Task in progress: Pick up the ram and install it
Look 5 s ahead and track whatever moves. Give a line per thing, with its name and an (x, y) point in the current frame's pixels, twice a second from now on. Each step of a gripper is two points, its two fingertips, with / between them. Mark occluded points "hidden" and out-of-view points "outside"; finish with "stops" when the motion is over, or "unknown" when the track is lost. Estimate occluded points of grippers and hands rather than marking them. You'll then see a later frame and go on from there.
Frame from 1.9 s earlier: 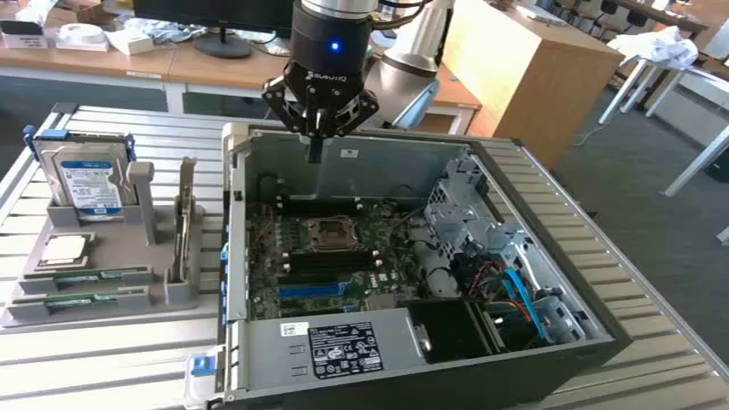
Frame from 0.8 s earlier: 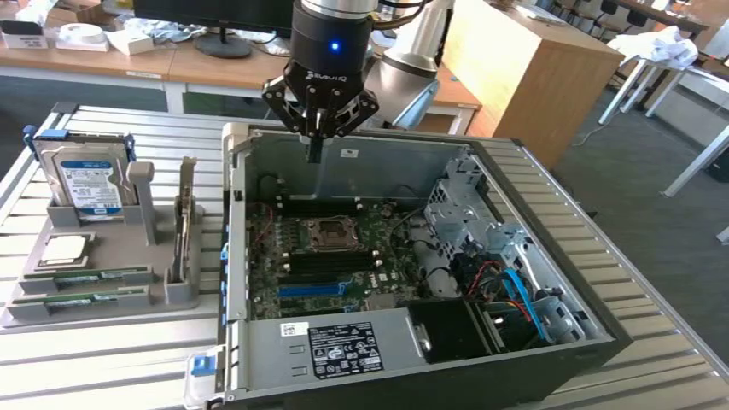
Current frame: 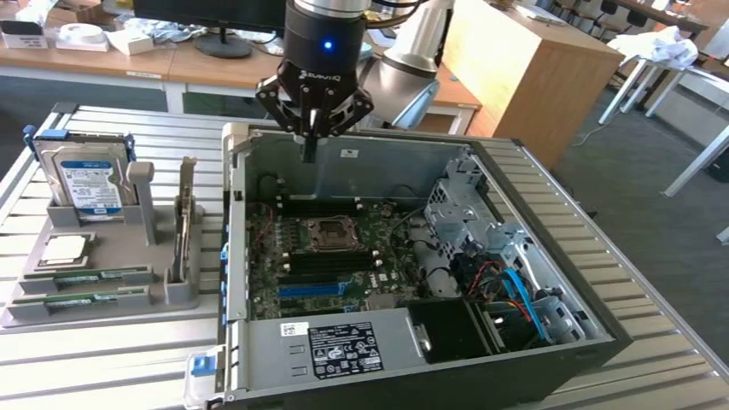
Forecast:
gripper: (307, 158)/(307, 158) (298, 158)/(298, 158) (290, 157)/(290, 157) (280, 157)/(280, 157) (270, 157)/(270, 157) (262, 156)/(261, 156) (253, 155)/(253, 155) (244, 155)/(244, 155) (235, 154)/(235, 154) (226, 153)/(226, 153) (215, 153)/(215, 153)

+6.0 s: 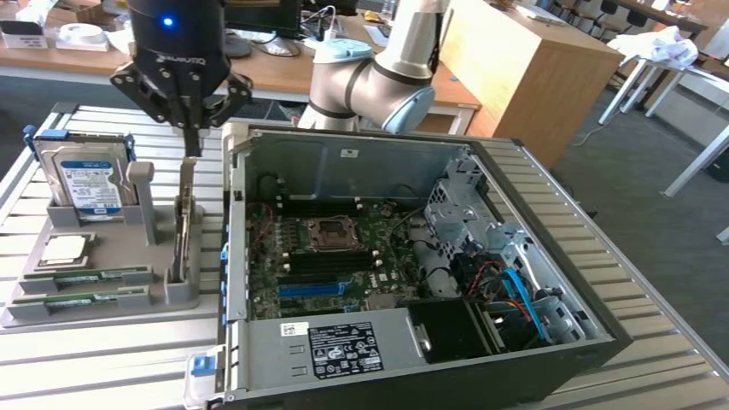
gripper: (193, 151)/(193, 151) (182, 151)/(182, 151) (171, 150)/(171, 150) (160, 149)/(159, 149) (148, 148)/(148, 148) (137, 148)/(136, 148) (124, 147)/(124, 147) (112, 146)/(111, 146) (99, 145)/(98, 145) (87, 145)/(87, 145) (77, 144)/(77, 144)

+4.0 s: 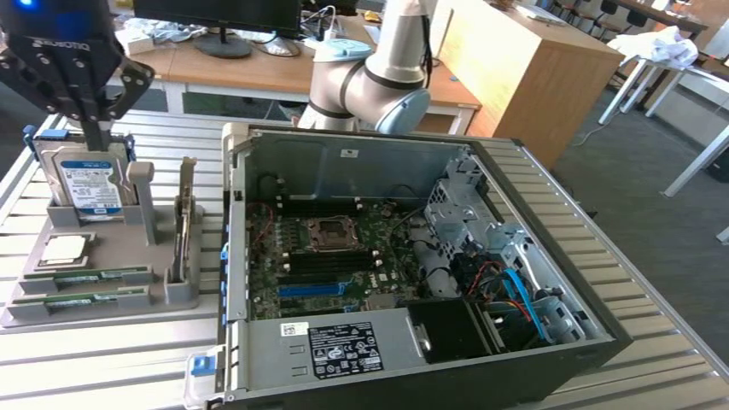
gripper: (99, 145)/(98, 145) (87, 145)/(87, 145) (77, 144)/(77, 144) (73, 144)/(72, 144) (72, 144)/(72, 144) (72, 144)/(72, 144) (67, 144)/(66, 144) (66, 144)/(66, 144) (64, 147)/(63, 147) (60, 153)/(60, 153) (60, 154)/(59, 154)

